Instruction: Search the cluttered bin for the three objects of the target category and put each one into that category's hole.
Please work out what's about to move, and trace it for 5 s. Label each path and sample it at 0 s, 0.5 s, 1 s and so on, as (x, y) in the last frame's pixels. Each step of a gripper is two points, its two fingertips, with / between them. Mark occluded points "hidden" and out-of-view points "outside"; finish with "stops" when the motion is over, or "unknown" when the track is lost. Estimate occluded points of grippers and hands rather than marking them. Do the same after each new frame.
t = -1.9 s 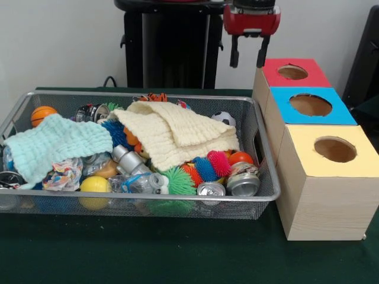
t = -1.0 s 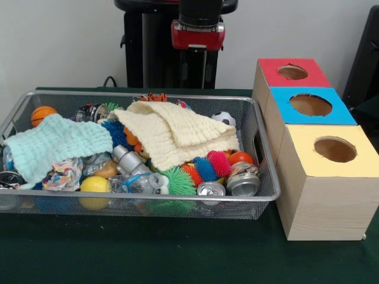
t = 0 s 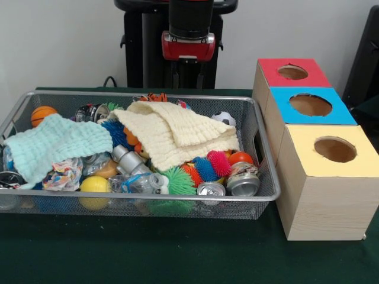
cream cloth: (176, 132) (176, 132) (176, 132) (175, 133) (171, 136) (160, 134) (159, 132) stops
gripper: (195, 90)/(176, 89) (195, 91)/(176, 91) (191, 94)/(173, 95) (186, 114)/(167, 115) (171, 121)/(152, 122) (155, 119)/(135, 119) (151, 113)/(131, 113) (151, 108)/(131, 108) (147, 96)/(125, 97) (135, 98)/(112, 99) (120, 111)/(96, 111)

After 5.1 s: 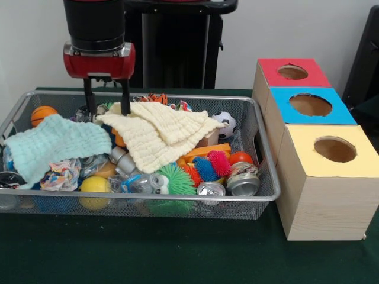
crumpled multicolored paper: (60, 175) (60, 175) (60, 175) (60, 175) (60, 175) (61, 176) (65, 177) (70, 178) (73, 177) (79, 176) (76, 173)
gripper: (119, 114)/(94, 113) (117, 125)/(93, 125) (114, 132)/(90, 132) (96, 145)/(72, 145) (77, 161)/(52, 160) (75, 172)/(50, 172) (88, 178)/(63, 178) (87, 179)/(79, 180) (88, 184)/(88, 184) (98, 180)/(98, 180) (103, 163)/(103, 163)

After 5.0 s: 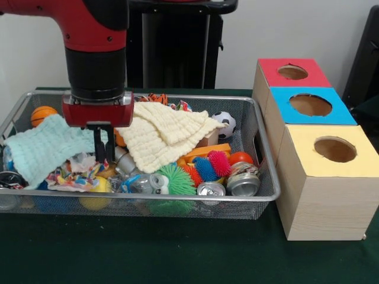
gripper: (103, 161)/(103, 161) (91, 130)/(91, 130) (86, 108)/(86, 108) (95, 101)/(92, 101) (112, 105)/(84, 104) (122, 123)/(96, 123) (127, 137)/(103, 137) (113, 138)/(88, 138) (90, 137)/(65, 137) (83, 153)/(58, 153) (88, 178)/(64, 178)

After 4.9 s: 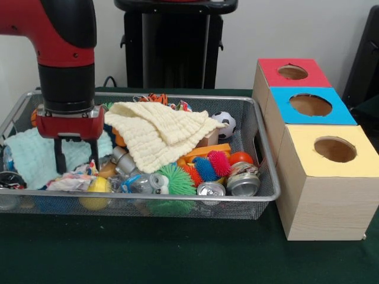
crumpled multicolored paper: (73, 178) (69, 177) (60, 176) (51, 175) (49, 176) (69, 176) (94, 166) (99, 151) (95, 134) (85, 106) (108, 86)
gripper: (87, 174)/(63, 174) (83, 182)/(60, 182) (73, 180)/(48, 180) (65, 179)/(41, 178) (59, 180)/(59, 180) (79, 182)/(79, 182) (105, 166)/(105, 166) (107, 147)/(107, 147) (103, 131)/(103, 131) (94, 104)/(94, 104) (118, 85)/(118, 85)

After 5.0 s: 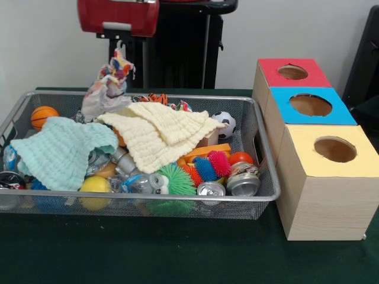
crumpled multicolored paper: (108, 86) (159, 86) (194, 84) (194, 79) (219, 77) (246, 73) (269, 73) (290, 76) (295, 83) (311, 86) (321, 87)
gripper: (118, 85)/(118, 85) (174, 85)/(174, 85) (202, 82)/(202, 82) (201, 77)/(201, 77) (227, 73)/(227, 73) (253, 69)/(253, 69) (276, 65)/(276, 65) (298, 72)/(298, 72) (302, 81)/(302, 81) (316, 83)/(316, 83) (329, 85)/(329, 85)

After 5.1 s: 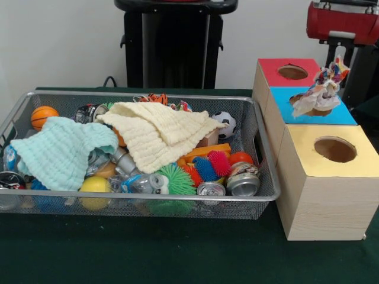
crumpled multicolored paper: (322, 88) (313, 99) (341, 108) (369, 123) (376, 146) (373, 156) (373, 147) (340, 133) (315, 127) (330, 128) (345, 128)
gripper: (329, 85)/(329, 85) (318, 96)/(318, 96) (341, 105)/(341, 105) outside outside outside outside (358, 129)/(358, 129) (315, 124)/(315, 124) (335, 126)/(335, 126) (357, 130)/(357, 130)

